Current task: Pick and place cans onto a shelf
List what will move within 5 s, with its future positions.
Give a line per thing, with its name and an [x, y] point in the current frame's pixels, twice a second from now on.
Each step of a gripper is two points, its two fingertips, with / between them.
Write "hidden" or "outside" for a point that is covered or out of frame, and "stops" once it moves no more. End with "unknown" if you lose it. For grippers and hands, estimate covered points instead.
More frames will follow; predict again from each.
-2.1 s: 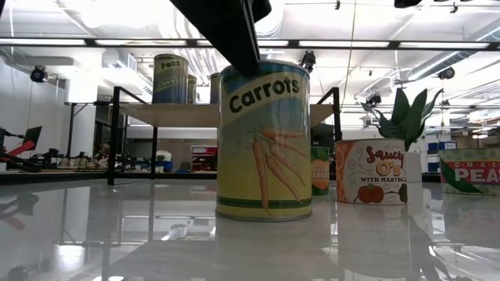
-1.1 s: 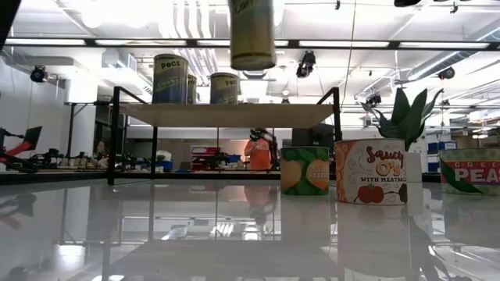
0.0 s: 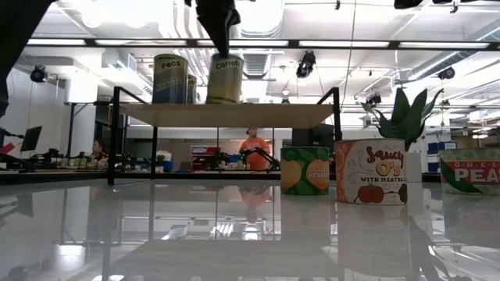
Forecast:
robot's left gripper: [225, 55]/[225, 55] [223, 60]/[223, 60] [225, 60]/[223, 59] [219, 50]/[216, 49] [231, 57]/[231, 57] [220, 63]/[220, 63] [225, 62]/[225, 62] [217, 64]/[217, 64] [216, 63]/[216, 63] [228, 22]/[228, 22] outside

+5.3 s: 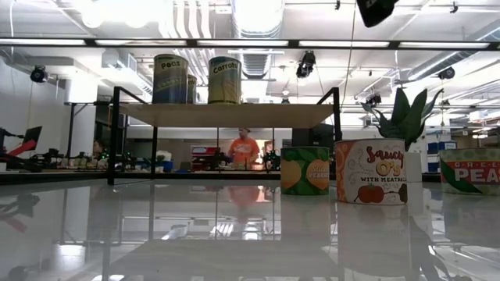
Saucy O's can: [371, 172] [371, 172] [371, 172] [371, 172] [369, 172] [360, 126] [310, 80] [267, 70] [271, 91] stops
robot's right gripper: outside [426, 68]/[426, 69] [457, 80]/[456, 81] [428, 112]/[404, 115] [401, 160]/[384, 156] [390, 144]/[389, 144] [315, 35]/[315, 35] [274, 65]/[274, 65] [276, 84]/[276, 84] [273, 85]/[272, 84] [293, 55]/[292, 57]

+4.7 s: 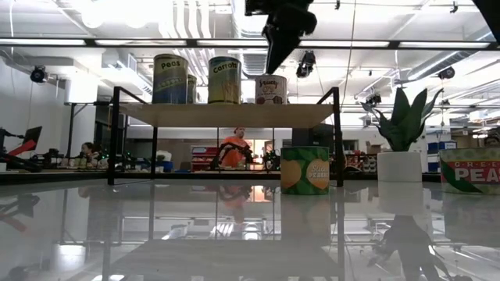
sliced peaches can: [305, 171] [305, 171] [305, 171] [306, 171] [307, 141] [302, 70] [286, 38] [276, 76] hidden hidden hidden
robot's right gripper: [272, 80]/[271, 79] [314, 37]/[315, 42] [335, 85]/[326, 90] [317, 160]/[311, 158] [314, 161]/[313, 161] [311, 45]/[311, 45] [291, 28]/[291, 28] [277, 74]/[277, 74] [273, 94]/[273, 94] [272, 92]/[272, 93] [277, 98]/[277, 98]

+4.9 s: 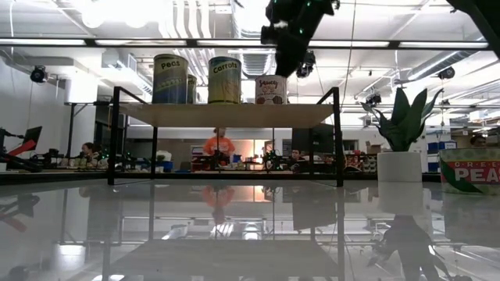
short green peas can: [473, 172] [473, 172] [473, 172] [473, 172] [473, 172] [473, 172] [473, 172] [473, 172] [466, 156] [399, 83] [318, 59]
robot's right gripper: [275, 90]/[275, 90] [276, 103]/[276, 103] [274, 100]/[274, 100] [273, 98]/[273, 98] [271, 78]/[271, 78] [319, 25]/[319, 25] [440, 106]/[440, 107] [462, 149]/[466, 149] [465, 174]/[465, 174] [383, 66]/[383, 66] [304, 42]/[304, 42]

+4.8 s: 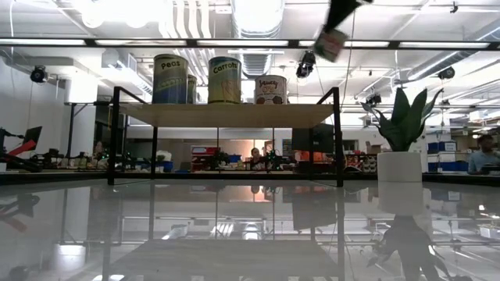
short green peas can: [330, 44] [301, 81] [289, 98] [288, 101] [287, 104] [282, 104] hidden hidden hidden hidden hidden
robot's right gripper: [332, 38]/[332, 38] [289, 70]/[289, 70] [286, 98]/[286, 98] [288, 92]/[288, 92] [307, 100]/[307, 100] [295, 105]/[295, 105] [290, 108]/[290, 108] [284, 106]/[284, 106] [284, 106]/[284, 106] [282, 106]/[282, 106] [286, 68]/[286, 68]

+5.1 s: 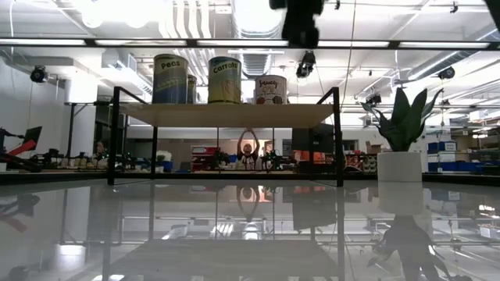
pineapple can: hidden hidden hidden hidden hidden [498, 149] [498, 150] [470, 136] [434, 117] [412, 144] [409, 153]
robot's right gripper: [285, 48]/[285, 48] [483, 71]/[483, 71] outside outside outside outside outside outside [436, 81]/[436, 81] [371, 23]/[371, 23] [428, 79]/[428, 79]

